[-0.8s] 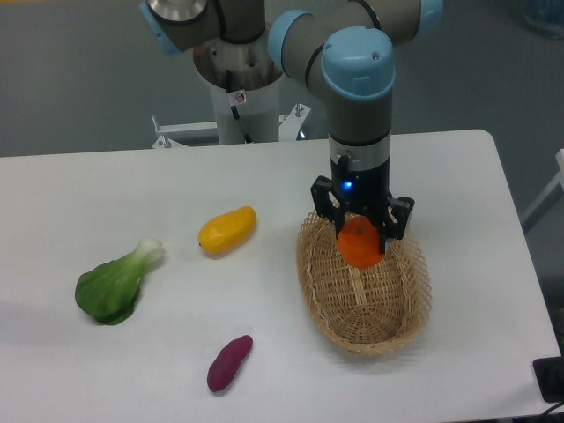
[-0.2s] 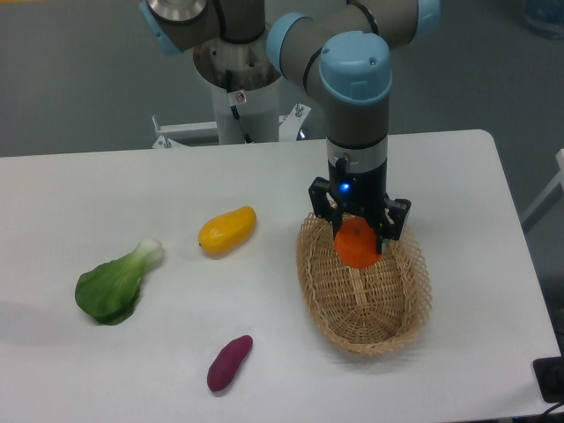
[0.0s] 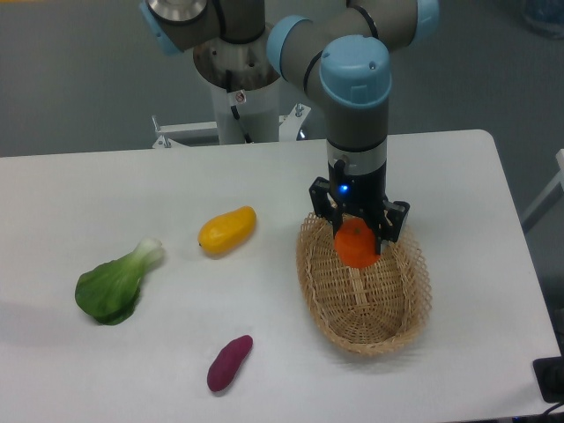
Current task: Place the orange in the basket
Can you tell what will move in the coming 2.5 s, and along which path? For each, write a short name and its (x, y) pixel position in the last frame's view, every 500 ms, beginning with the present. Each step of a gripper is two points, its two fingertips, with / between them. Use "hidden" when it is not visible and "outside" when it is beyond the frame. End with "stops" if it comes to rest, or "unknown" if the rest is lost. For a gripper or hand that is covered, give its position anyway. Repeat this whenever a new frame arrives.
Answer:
gripper: (374, 247)/(342, 237) (382, 250)/(354, 237) (371, 251)/(347, 237) (360, 246)/(337, 233) (375, 249)/(334, 227) (391, 252)/(347, 231)

